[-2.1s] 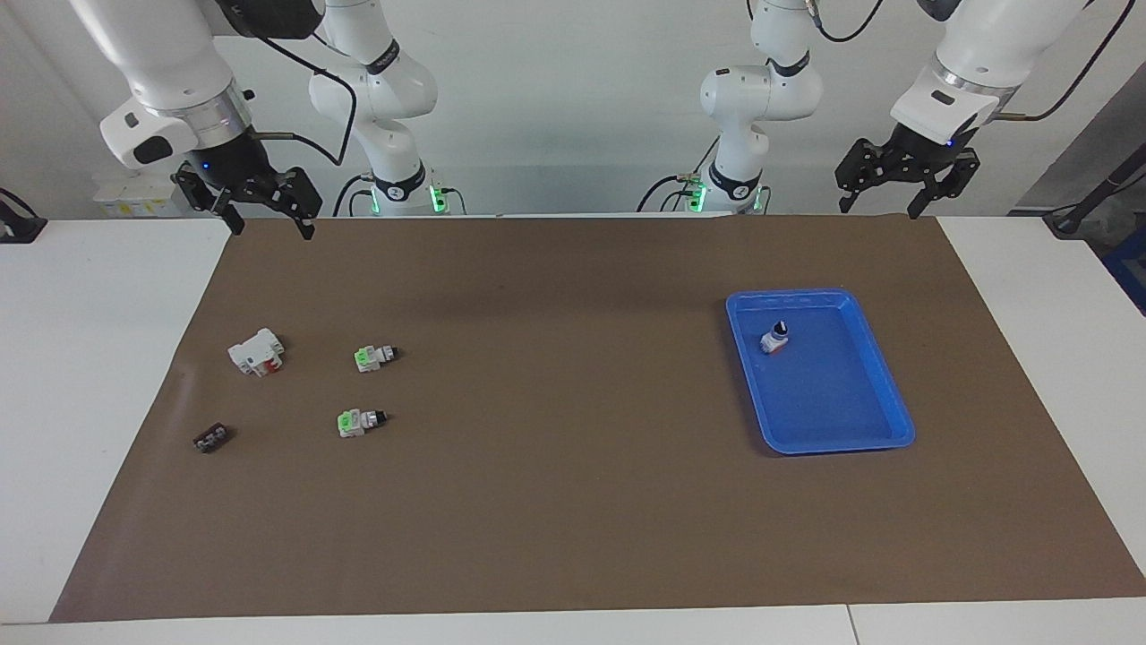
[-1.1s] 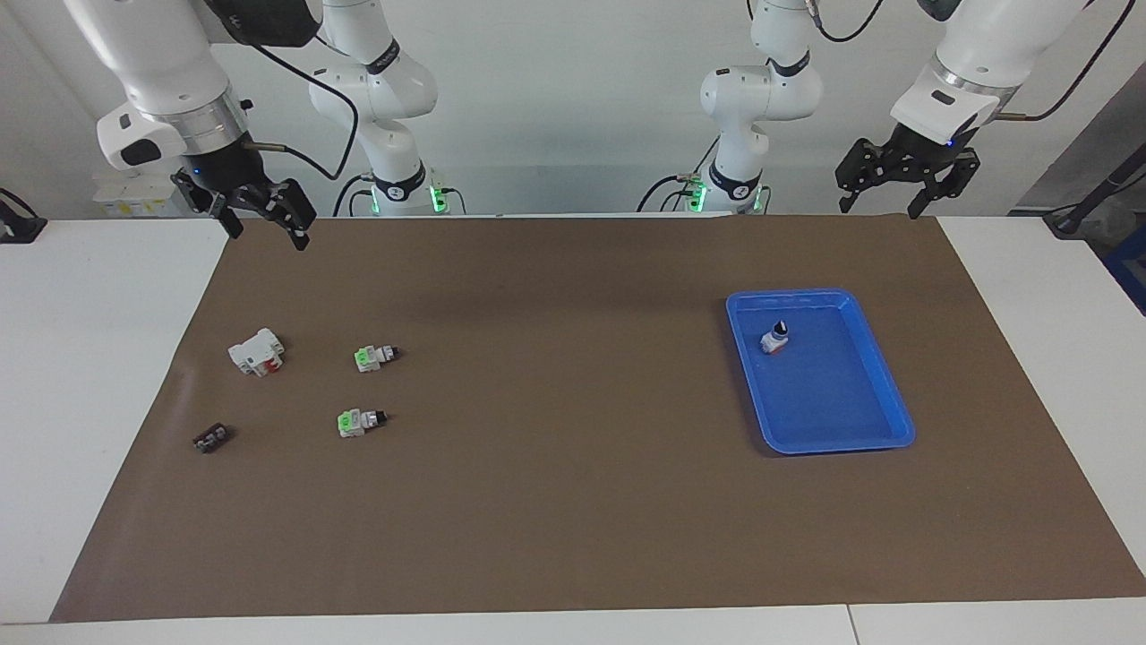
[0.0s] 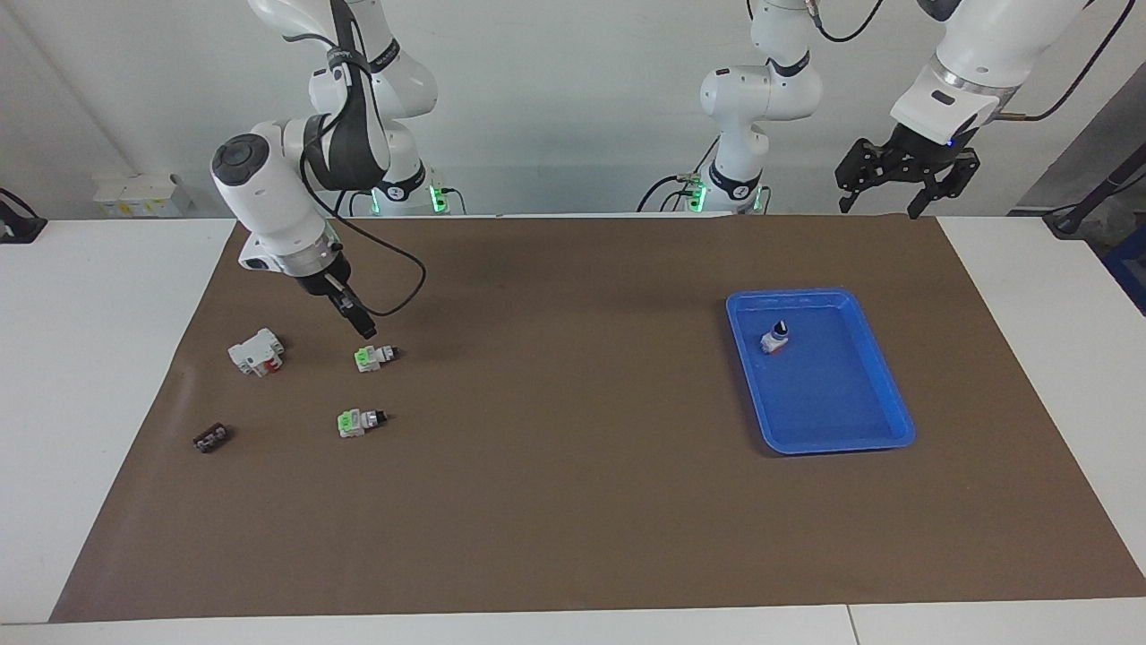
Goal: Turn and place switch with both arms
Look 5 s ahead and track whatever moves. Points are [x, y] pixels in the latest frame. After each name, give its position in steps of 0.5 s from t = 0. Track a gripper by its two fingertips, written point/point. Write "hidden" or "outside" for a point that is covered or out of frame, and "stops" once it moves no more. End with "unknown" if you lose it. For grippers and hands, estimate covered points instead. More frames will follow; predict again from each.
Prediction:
green and white rotary switch with black knob: [374, 358] [374, 358] [374, 358] [379, 352] [417, 326] [494, 279] [566, 230] [635, 197] [668, 187] stops
robot's left gripper: [847, 208]/[912, 212] [847, 208]/[912, 212] [847, 208]/[912, 212] [847, 208]/[912, 212] [847, 208]/[912, 212] [847, 208]/[912, 212] [847, 208]/[912, 212] [846, 206]/[910, 210] [842, 198]/[906, 204] [818, 182]/[868, 201] [782, 157]/[819, 188]
robot's right gripper: [346, 306]/[371, 336] [363, 335]/[381, 366] [368, 338]/[385, 370] [372, 350]/[380, 364] [411, 320]/[419, 336] [512, 275]/[516, 295] [569, 225]/[572, 247] [629, 191]/[635, 212] [665, 186]/[671, 208] stops

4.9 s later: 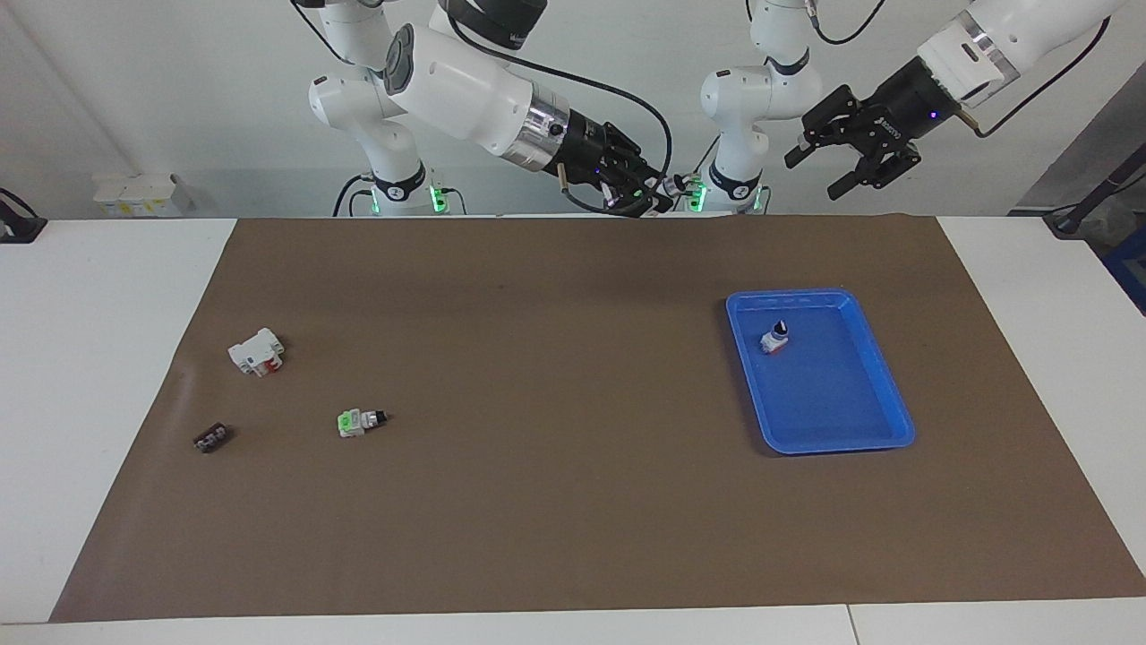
robot's left gripper: [790, 163]/[830, 192] [771, 155]/[803, 190] [749, 155]/[780, 194] [686, 166]/[717, 204] [679, 168]/[698, 192] [671, 168]/[689, 190] [677, 171]/[690, 188] [681, 178]/[694, 192] [675, 184]/[690, 201] [676, 182]/[685, 191] [681, 181]/[685, 185]

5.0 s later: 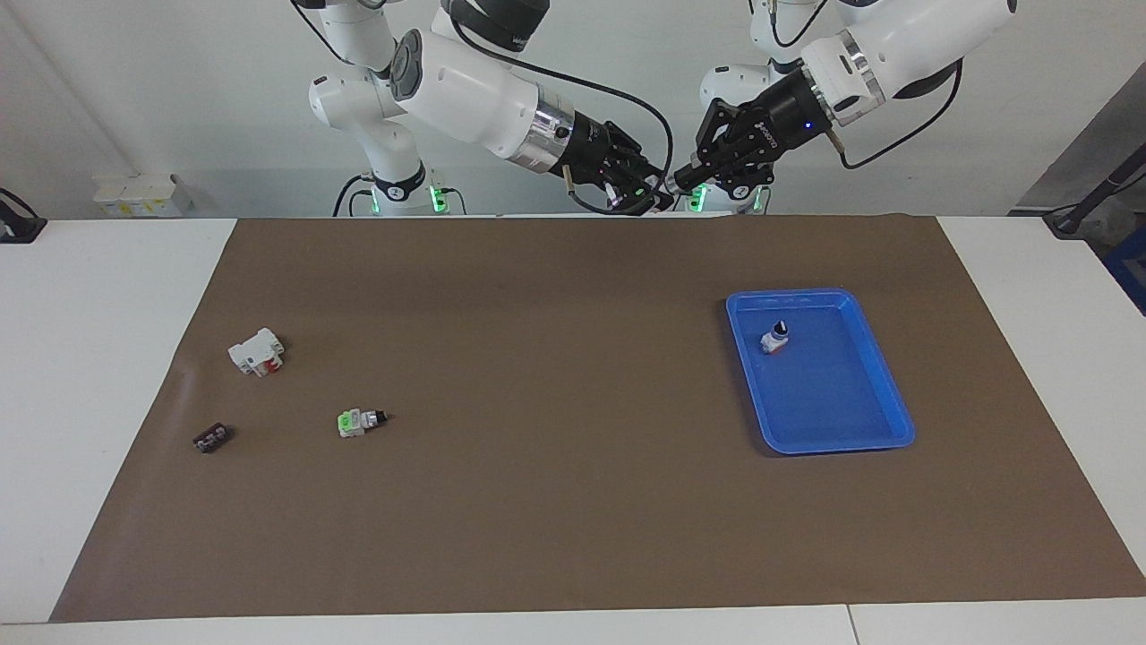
robot's left gripper: [681, 181]/[685, 185] [681, 177]/[685, 179] [684, 168]/[687, 170] [686, 166]/[687, 165] [686, 163]/[686, 160] [687, 161]/[686, 156] [688, 159]/[686, 154] [690, 158]/[688, 153] [692, 159]/[690, 154] [696, 162]/[693, 157] [716, 157]/[713, 152]

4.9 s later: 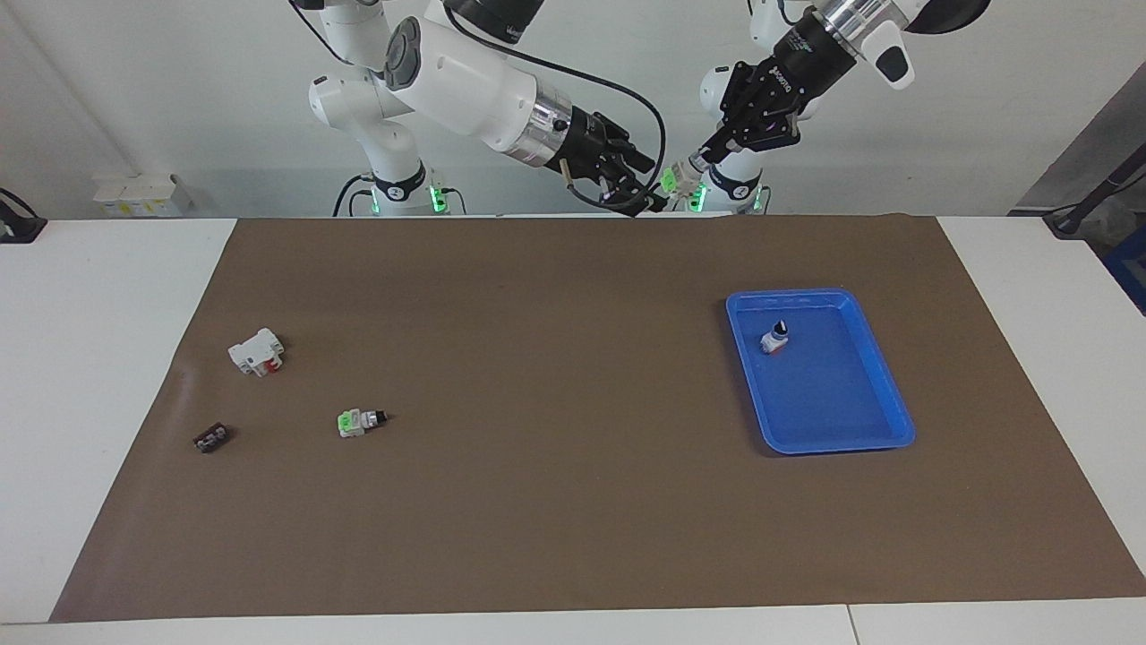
green and white rotary switch with black knob: [682, 176] [704, 188] [740, 247] [789, 289] [808, 308] [799, 308] [795, 321] stops
robot's left gripper: [712, 159]/[709, 154] [731, 171]/[729, 166] [760, 238]/[760, 234] [814, 275]/[816, 272] [828, 300]/[831, 298] [814, 299]/[817, 297] [809, 312]/[815, 310] [817, 310]/[849, 305] [843, 253]/[898, 259] [862, 232]/[930, 239] [861, 231]/[929, 239]
robot's right gripper: [653, 170]/[663, 204] [580, 155]/[595, 202] [497, 177]/[525, 206] [366, 234]/[415, 249] [302, 246]/[361, 255] [281, 246]/[342, 254] [261, 244]/[322, 251] [244, 247]/[306, 251] stops

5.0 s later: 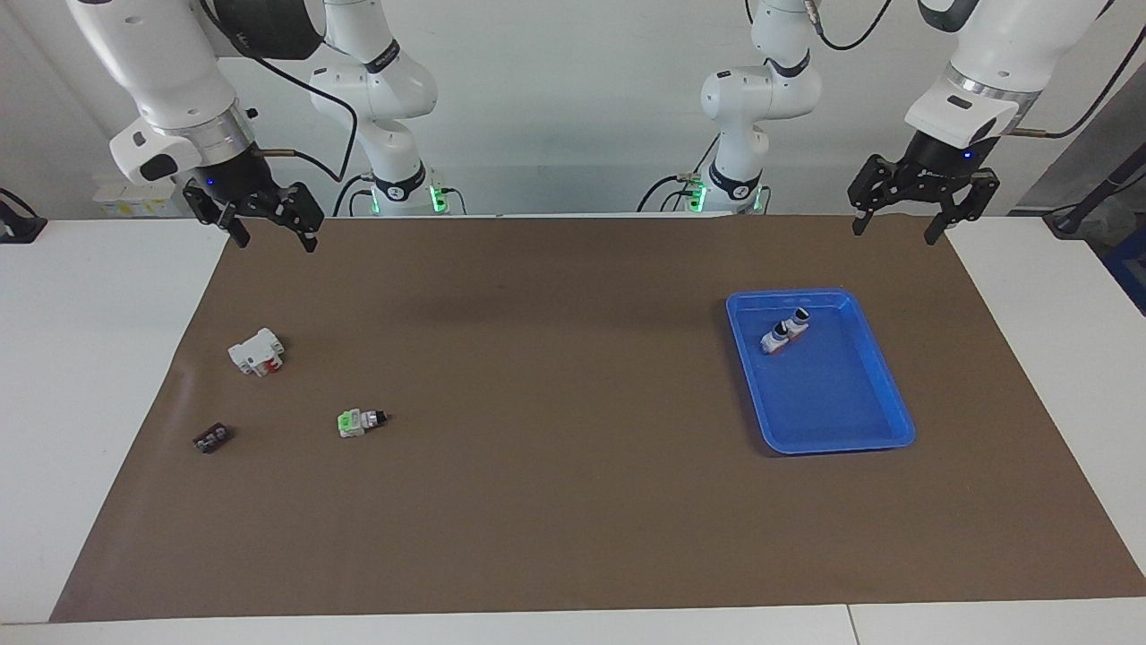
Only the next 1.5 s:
robot's left gripper: [861, 231]/[928, 238] [863, 211]/[931, 218] [845, 212]/[912, 221] [832, 210]/[899, 217]

